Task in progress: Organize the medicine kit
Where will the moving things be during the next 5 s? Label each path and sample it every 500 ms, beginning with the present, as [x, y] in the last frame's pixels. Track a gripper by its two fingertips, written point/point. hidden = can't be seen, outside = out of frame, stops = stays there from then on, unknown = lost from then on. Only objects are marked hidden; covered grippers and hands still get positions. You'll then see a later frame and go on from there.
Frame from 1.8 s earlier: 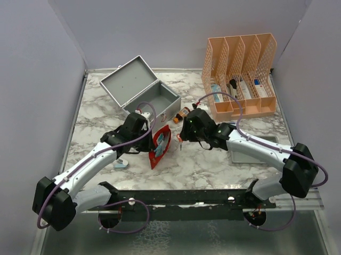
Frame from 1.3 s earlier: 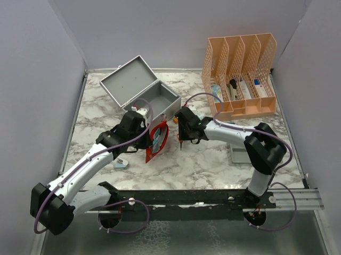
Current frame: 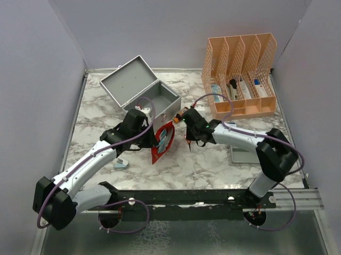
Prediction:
red first aid pouch: [163, 142] [179, 143] [183, 146] [183, 146] [183, 146] [183, 147] [183, 147] [182, 147] [181, 147] [180, 146] [178, 145]
small orange-handled scissors: [189, 142] [199, 141] [198, 138] [192, 138] [188, 140] [188, 142] [188, 142] hidden hidden hidden hidden
robot's left gripper: [158, 144]/[158, 144] [175, 143]/[175, 143] [180, 146]/[180, 146] [180, 147]/[180, 147] [180, 147]/[180, 147] [180, 147]/[180, 147] [179, 148]/[179, 148] [179, 148]/[179, 148] [178, 149]/[181, 149] [171, 151]/[179, 151] [164, 151]/[171, 149]
robot's right gripper: [188, 136]/[189, 136] [202, 135]/[202, 135] [200, 128]/[201, 129] [189, 132]/[190, 132] [188, 136]/[189, 137] [190, 136]/[194, 138] [192, 139]/[197, 141] [185, 138]/[190, 140] [185, 139]/[185, 139] [184, 136]/[184, 137] [183, 134]/[183, 135]

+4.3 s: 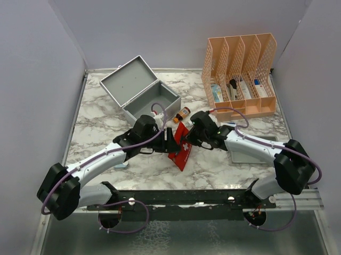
robot's left gripper: [174, 149]/[181, 150] [166, 151]/[174, 150] [163, 146]/[167, 145] [164, 145]/[166, 144] [166, 147]/[166, 147] [170, 145]/[170, 145] stops
robot's right gripper: [184, 138]/[184, 138] [183, 134]/[183, 135] [183, 134]/[183, 135] [183, 135]/[183, 135] [182, 134]/[185, 137] [183, 129]/[187, 128] [175, 153]/[178, 149] [172, 155]/[175, 150] [170, 152]/[172, 149] stops

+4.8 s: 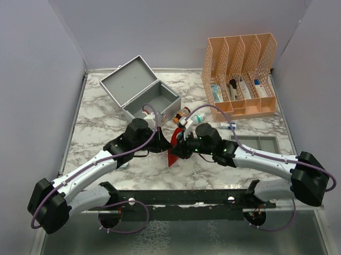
robot's right gripper: [170, 151]/[172, 149] [173, 153]/[176, 149] [172, 158]/[176, 154] [169, 155]/[172, 151] [169, 151]/[170, 150] [169, 151]/[171, 150] [172, 149]/[172, 149] [176, 143]/[177, 143] [186, 139]/[187, 138] [194, 130]/[195, 130] [193, 128]/[198, 126]

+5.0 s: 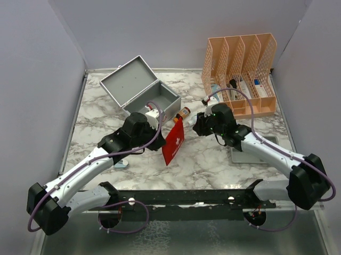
red first aid pouch: [174, 141] [174, 140] [174, 139] [174, 140] [174, 142] [174, 140] [176, 138] [174, 131] [160, 108] [155, 101] [153, 106]
robot's left gripper: [167, 142]/[167, 142] [170, 135]/[170, 135] [167, 136]/[167, 136] [164, 136]/[164, 136] [164, 137]/[164, 137] [163, 136]/[167, 151] [170, 139]/[172, 144] [171, 130]/[171, 131] [152, 95]/[152, 95] [153, 100]/[153, 100] [147, 103]/[154, 100]
robot's right gripper: [193, 128]/[198, 126] [184, 123]/[188, 115] [180, 134]/[180, 121] [176, 136]/[175, 124] [175, 140]/[174, 135] [176, 134]/[175, 133] [177, 134]/[177, 133] [181, 127]/[183, 114] [197, 105]/[204, 99] [194, 111]/[201, 108] [193, 114]/[203, 111]

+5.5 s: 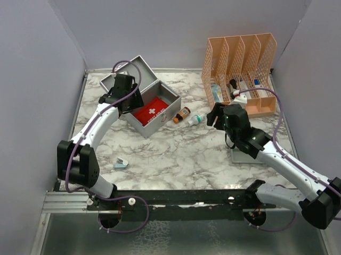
grey divided tray: [255, 149] [255, 149] [255, 149] [245, 149] [211, 149] [209, 149] stops
white bottle with green label: [197, 119] [197, 119] [197, 119] [197, 119] hidden hidden [197, 119] [198, 120] [202, 122] [206, 135] [202, 137]
robot's left gripper: [130, 106]/[141, 103] [135, 111]/[145, 109] [141, 107]/[150, 105] stops
robot's right gripper: [209, 115]/[221, 117] [231, 127]/[243, 135] [224, 138]/[236, 143] [209, 142]/[220, 146] [179, 140]/[189, 145] [190, 125]/[199, 131] [197, 114]/[207, 123] [195, 116]/[203, 122] [198, 118]/[204, 123] [206, 129]/[210, 136] [204, 134]/[207, 140]

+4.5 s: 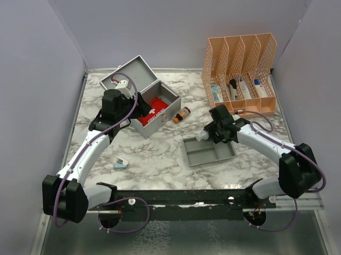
white bottle with green label: [206, 134] [203, 137] [200, 139] [200, 141] [200, 143] stops
amber bottle with orange cap: [182, 115] [182, 115] [182, 115] [182, 115] [182, 115] [182, 115] [182, 115] [182, 115] [182, 115] [188, 120] [195, 133]
robot's left gripper: [141, 107]/[151, 106] [141, 107]/[151, 106] [141, 107]/[151, 106] [141, 107]/[151, 106] [141, 107]/[151, 106] [133, 104]/[144, 103] [120, 106]/[132, 102] stops
robot's right gripper: [206, 130]/[210, 137] [204, 134]/[207, 141] [200, 133]/[205, 140] [200, 140]/[205, 147] [198, 132]/[207, 143] [181, 118]/[193, 123] [179, 114]/[190, 119] [180, 111]/[190, 117] [180, 111]/[187, 115] [187, 113]/[194, 117] [201, 130]/[207, 135]

